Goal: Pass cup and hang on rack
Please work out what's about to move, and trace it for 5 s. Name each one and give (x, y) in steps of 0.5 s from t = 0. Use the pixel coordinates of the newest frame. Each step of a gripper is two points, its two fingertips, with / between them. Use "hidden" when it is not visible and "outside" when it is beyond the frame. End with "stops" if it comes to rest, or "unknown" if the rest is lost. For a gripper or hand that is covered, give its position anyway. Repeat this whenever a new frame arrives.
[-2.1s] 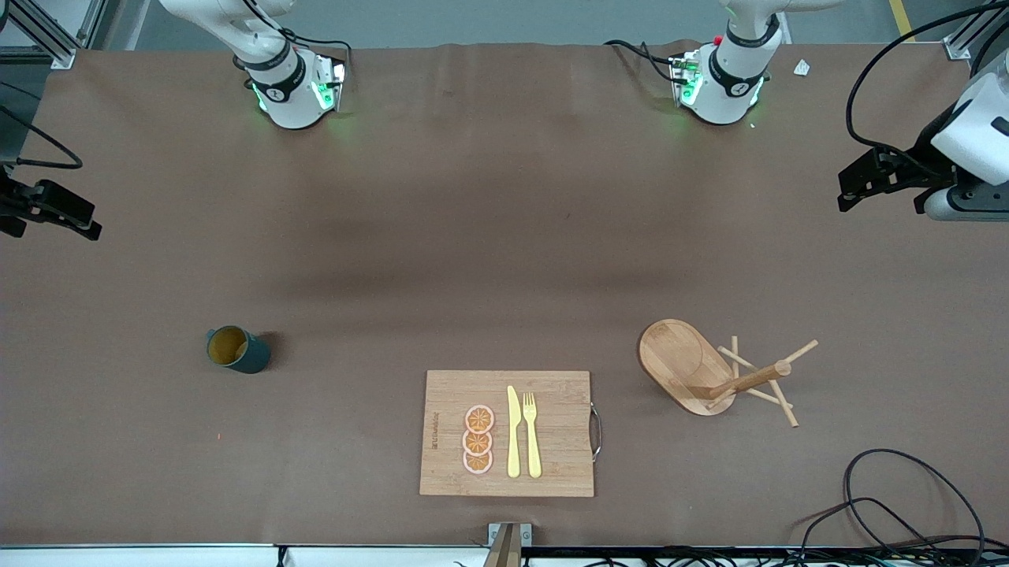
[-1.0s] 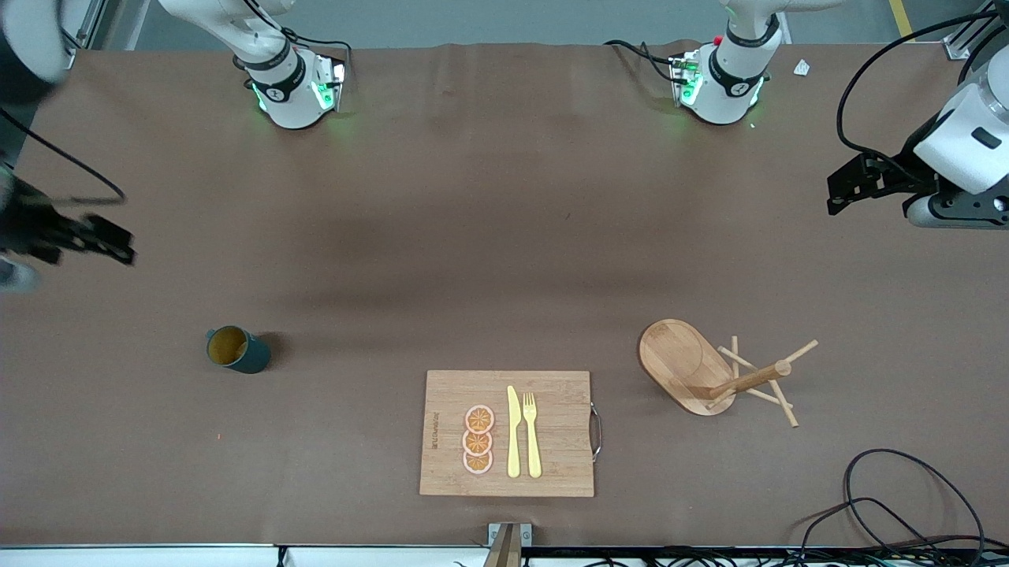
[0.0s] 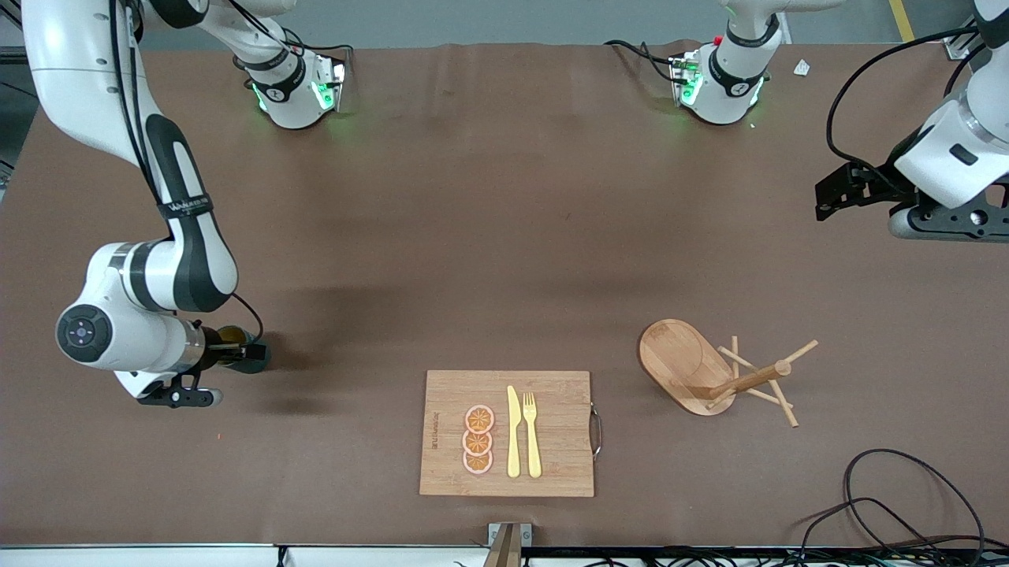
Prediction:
dark teal cup: (238, 350) (239, 350) (252, 356) (324, 357) (481, 326) (571, 308) stops
robot's left gripper: (821, 215)/(888, 219) (829, 213)/(898, 216) (830, 213)/(899, 216) (825, 212)/(894, 216) (816, 211)/(884, 215) (811, 211)/(880, 214) (788, 206)/(857, 210) (701, 203)/(767, 198) (622, 214)/(681, 199) (560, 231)/(607, 205) (543, 252)/(579, 221)
robot's right gripper: (215, 352)/(259, 353) (235, 349)/(260, 351) (248, 354)/(250, 354) (325, 358)/(327, 358) (509, 313)/(511, 314) (576, 298)/(584, 300) (491, 339)/(532, 350) (280, 395)/(328, 408) (138, 388)/(189, 397) (55, 322)/(113, 324) (37, 251)/(101, 252)

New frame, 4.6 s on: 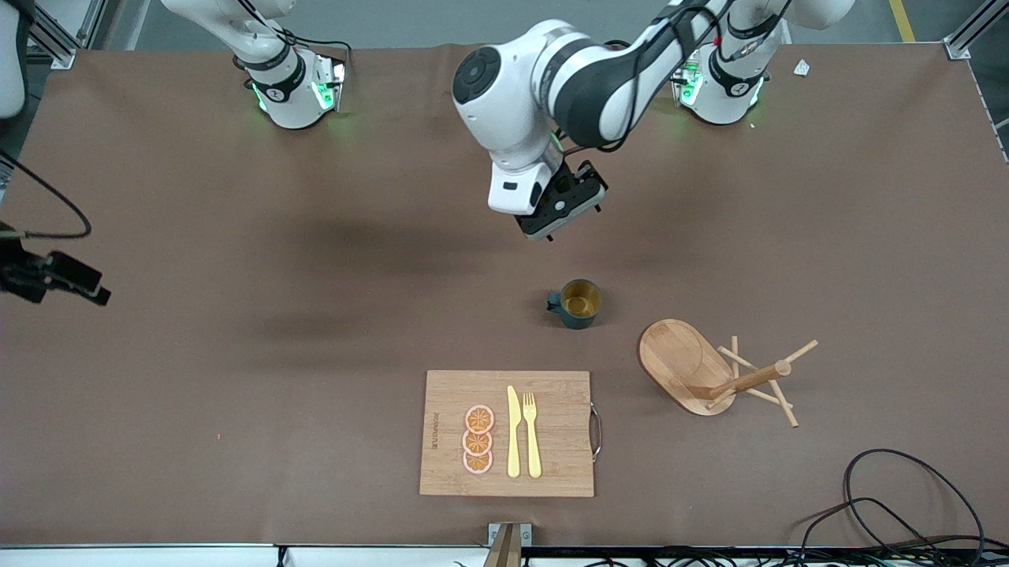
dark teal cup: (577, 304) (577, 304) (577, 304) (577, 304) (579, 304) (579, 303) (574, 302) (570, 311) (585, 322) (623, 336) (687, 351)
robot's left gripper: (551, 236)/(595, 209) (539, 262)/(571, 231) (534, 300)/(558, 273) (543, 312)/(562, 290) (548, 310)/(562, 294) (553, 305)/(560, 297) (546, 305)/(551, 298) (535, 308)/(541, 301) (541, 317)/(547, 309) (590, 329)/(594, 319) (675, 343)/(676, 332)
robot's right gripper: (45, 297)/(104, 300) (15, 250)/(85, 251) (25, 257)/(93, 258) (17, 258)/(84, 261) (16, 262)/(83, 265) (20, 259)/(86, 262) stops

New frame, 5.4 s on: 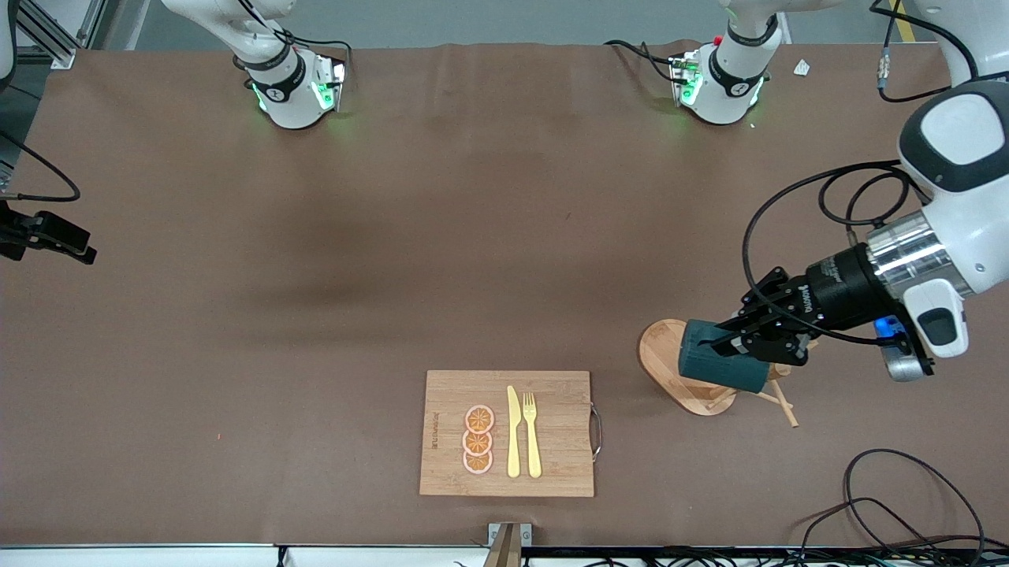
dark teal cup: (724, 356) (720, 346) (712, 342) (704, 339) (701, 341) (708, 348) (714, 354) stops
robot's left gripper: (716, 348)/(716, 337) (729, 343)/(728, 332) (734, 339)/(733, 328) (722, 339)/(721, 328) (715, 342)/(715, 331) (722, 351)/(721, 340) (730, 361)/(728, 350) (737, 366)/(735, 355) (746, 384)/(739, 348) (761, 376)/(755, 324) (726, 337)/(750, 297)

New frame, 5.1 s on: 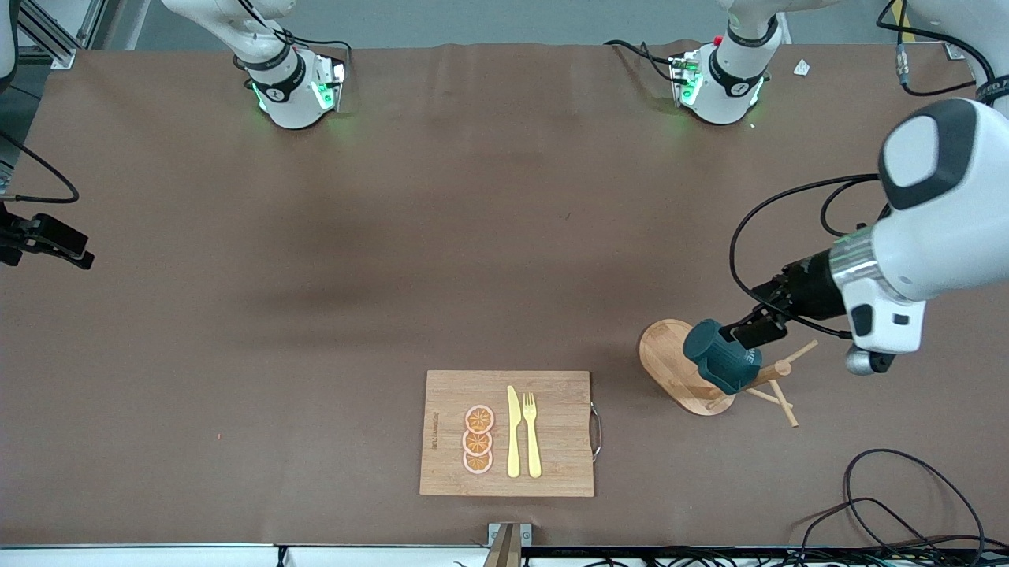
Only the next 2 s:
robot's left gripper: (725, 335)/(754, 297) (760, 313)/(816, 292) (838, 243)/(910, 238) (861, 188)/(935, 188) (834, 172)/(904, 173)
robot's right gripper: (21, 259)/(88, 262) (23, 270)/(92, 272) (20, 261)/(90, 262) (24, 248)/(94, 249) (27, 244)/(97, 245)

